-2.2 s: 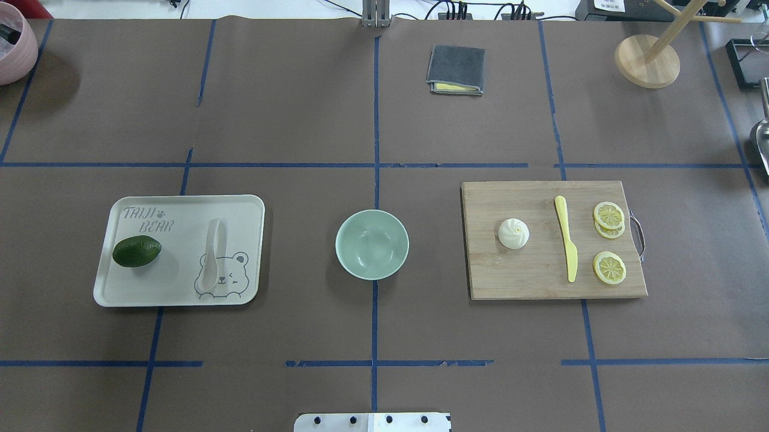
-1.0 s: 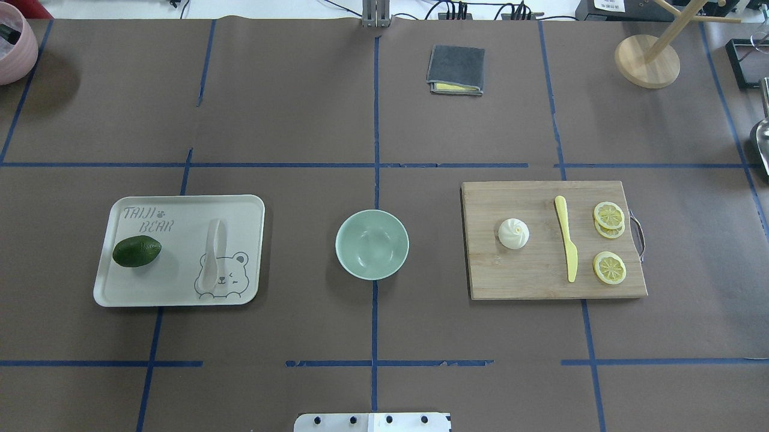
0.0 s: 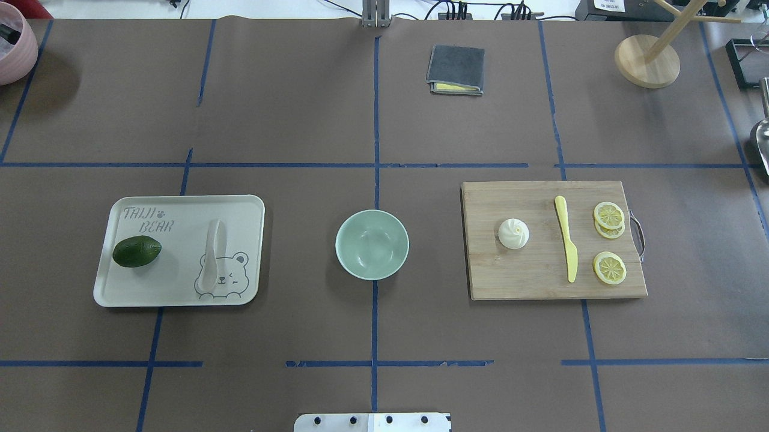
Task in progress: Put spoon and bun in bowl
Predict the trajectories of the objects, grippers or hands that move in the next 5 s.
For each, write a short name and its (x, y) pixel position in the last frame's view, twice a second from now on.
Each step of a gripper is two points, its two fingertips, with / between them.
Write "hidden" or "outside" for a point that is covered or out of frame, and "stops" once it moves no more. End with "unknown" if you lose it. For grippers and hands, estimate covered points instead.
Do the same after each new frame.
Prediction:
white ceramic spoon: (210, 256) (210, 256) (210, 256) (210, 256) (210, 256) (210, 256) (210, 256) (213, 253) (279, 235) (342, 221) (357, 227)
robot's left gripper: outside/(29, 124) (115, 143)/(150, 164) (162, 193)/(203, 203) (195, 222)/(232, 227) (202, 230)/(231, 232) (205, 234)/(231, 236) (215, 237)/(223, 237) (226, 231)/(234, 232) (278, 212)/(287, 211) (336, 204)/(345, 201) (349, 217)/(357, 214)

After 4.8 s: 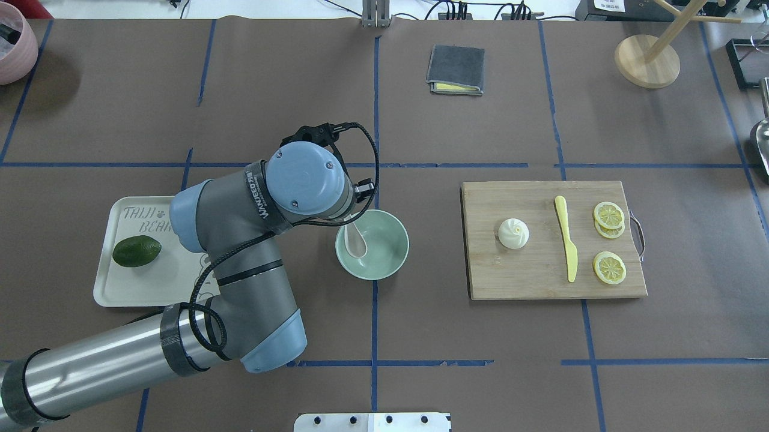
white ceramic spoon: (352, 224) (364, 232) stops
white steamed bun: (513, 233) (513, 233) (513, 233) (513, 233) (513, 233) (513, 233) (513, 233) (513, 233) (513, 233) (513, 233) (488, 229)
robot's left gripper: (347, 212)/(355, 209) (338, 221)/(364, 214) (306, 203)/(354, 203) (183, 107)/(228, 131) outside outside outside outside stops
robot's right gripper: outside outside outside outside outside (721, 116)/(759, 107) (597, 144)/(641, 134) (496, 199)/(540, 189) (491, 222)/(531, 212) (499, 234)/(525, 228) (491, 229)/(499, 227)

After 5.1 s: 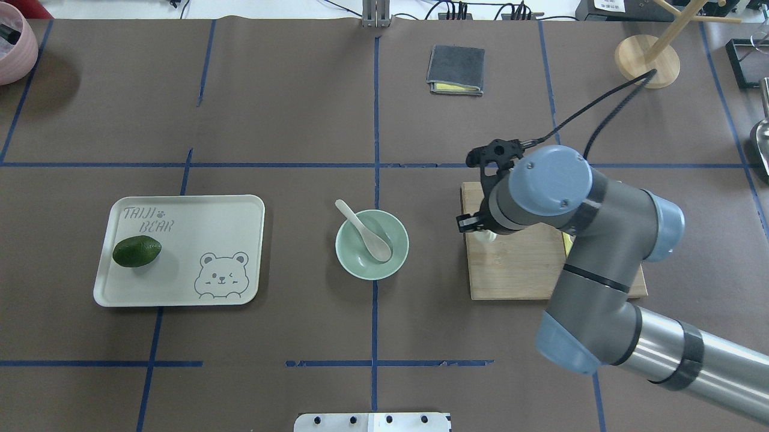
white steamed bun: (484, 228) (409, 230) hidden hidden hidden (373, 249) stops
robot's right gripper: (482, 227)/(490, 225) (403, 224)/(409, 224) (376, 238)/(392, 236) (362, 228)/(407, 223) (439, 150)/(488, 139) (614, 85)/(656, 63) outside outside outside stops

